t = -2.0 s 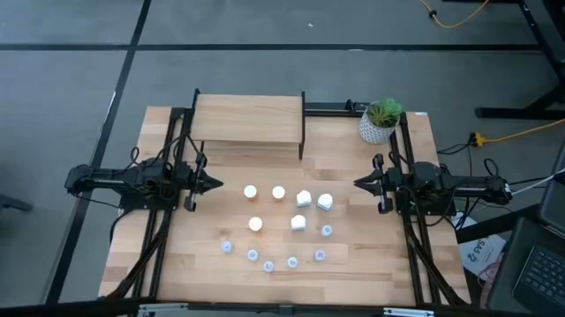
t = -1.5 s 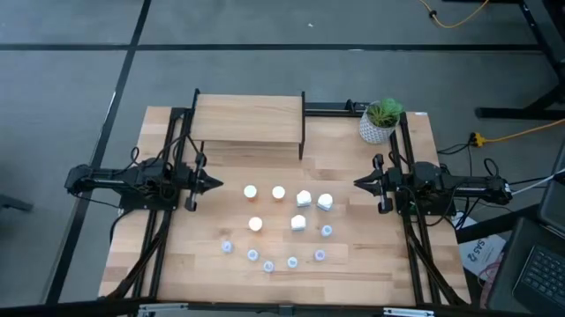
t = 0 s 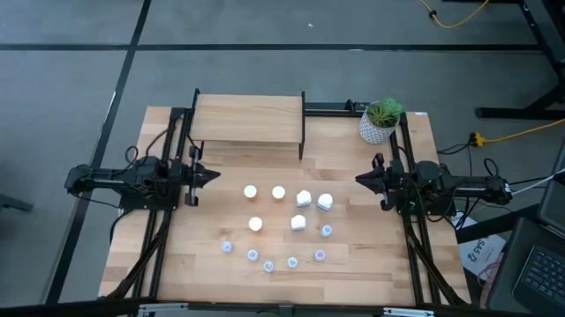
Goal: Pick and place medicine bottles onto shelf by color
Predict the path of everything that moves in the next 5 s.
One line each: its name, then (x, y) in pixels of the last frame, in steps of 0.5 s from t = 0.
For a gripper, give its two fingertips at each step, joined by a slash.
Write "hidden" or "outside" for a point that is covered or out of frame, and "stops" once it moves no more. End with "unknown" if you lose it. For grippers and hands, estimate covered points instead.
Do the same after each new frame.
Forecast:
robot's left gripper: (220, 174)/(220, 174) (217, 172)/(217, 172) (217, 171)/(217, 171) (218, 168)/(217, 175) (215, 169)/(212, 180) (215, 171)/(212, 182) (208, 166)/(204, 178) (218, 171)/(215, 182) (231, 171)/(230, 183) (250, 183)/(249, 195) (252, 183)/(251, 195)
robot's right gripper: (356, 181)/(356, 179) (357, 184)/(356, 182) (357, 184)/(356, 183) (362, 186)/(358, 176) (362, 176)/(361, 162) (362, 169)/(362, 156) (369, 180)/(363, 166) (355, 181)/(352, 168) (344, 191)/(341, 176) (332, 197)/(331, 182) (326, 200)/(327, 187)

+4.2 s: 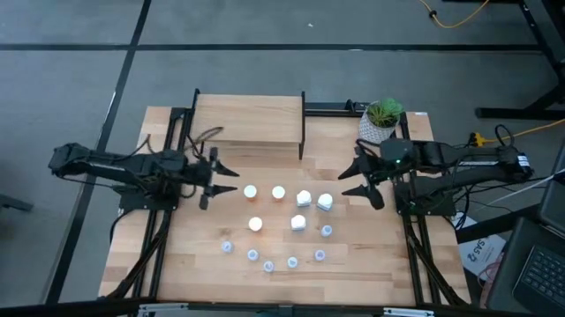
robot's left gripper: (241, 178)/(239, 190) (252, 182)/(251, 194) stops
robot's right gripper: (341, 195)/(338, 181) (329, 202)/(328, 188) (325, 202)/(326, 189) (325, 204)/(326, 191) (324, 204)/(327, 191) (325, 208)/(327, 195) (325, 208)/(327, 195) (324, 204)/(328, 192) (323, 204)/(328, 192) (323, 205)/(328, 193) (323, 209)/(326, 196)

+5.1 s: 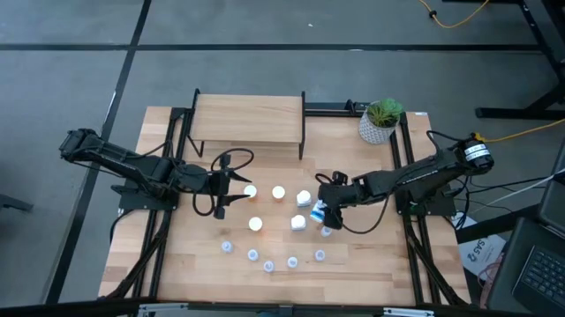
white medicine bottle with blue label: (320, 210) (319, 210) (319, 210) (326, 202) (333, 195) hidden hidden hidden (334, 186) (334, 185) hidden
robot's right gripper: (319, 209)/(322, 196) (316, 211)/(320, 198) (317, 210)/(322, 198) (323, 201)/(327, 188) (334, 189)/(335, 175) (322, 202)/(327, 190) (332, 208)/(337, 197) (340, 197)/(348, 187) (337, 204)/(345, 194) (336, 199)/(345, 190) (338, 198)/(348, 189)

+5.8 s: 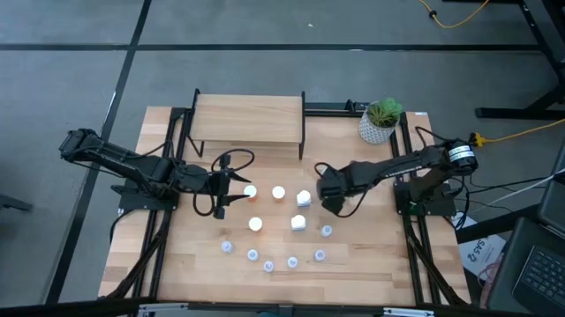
robot's right gripper: (334, 193)/(342, 182) (325, 177)/(332, 167) (322, 176)/(329, 165) (322, 177)/(327, 167) (328, 174)/(329, 171) (334, 166)/(334, 164) (344, 187)/(345, 186) (343, 203)/(345, 201) (342, 196)/(350, 188) (335, 174)/(344, 169) (318, 170)/(325, 163)

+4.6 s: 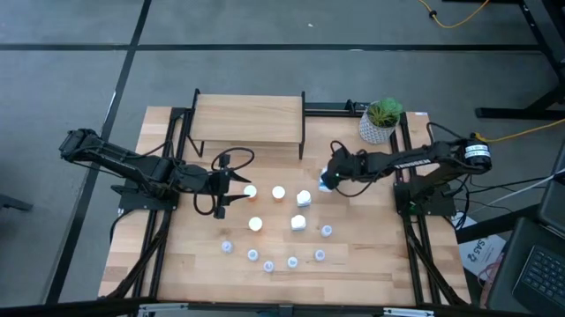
white medicine bottle with blue label: (327, 180) hidden hidden hidden (340, 177) (341, 176) stops
robot's right gripper: (332, 168)/(341, 163) (316, 177)/(322, 169) (320, 189)/(323, 179) (324, 191)/(328, 181) (333, 174)/(339, 165) (331, 170)/(337, 162) (325, 168)/(332, 158) (326, 171)/(335, 159) (328, 173)/(337, 162) (331, 173)/(339, 162) (333, 171)/(343, 160)

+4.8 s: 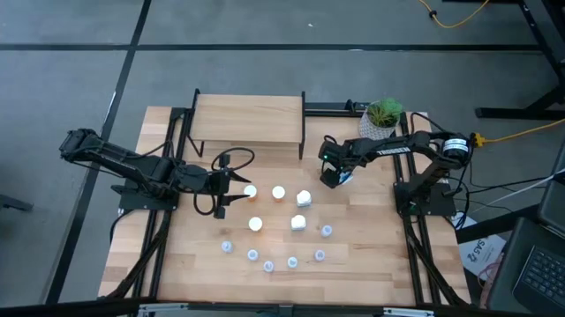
white medicine bottle with blue label: (343, 176) (347, 175) (348, 177) (348, 180) (348, 178) (334, 170) (312, 158) (285, 130) (277, 127) stops
robot's right gripper: (331, 174)/(340, 163) (336, 171)/(347, 161) (336, 177)/(347, 167) (340, 181)/(351, 172) (338, 178)/(348, 169) (333, 170)/(341, 160) (313, 166)/(321, 154) (272, 133)/(282, 121) (270, 128)/(281, 117) (269, 123)/(280, 115) (269, 123)/(281, 114)

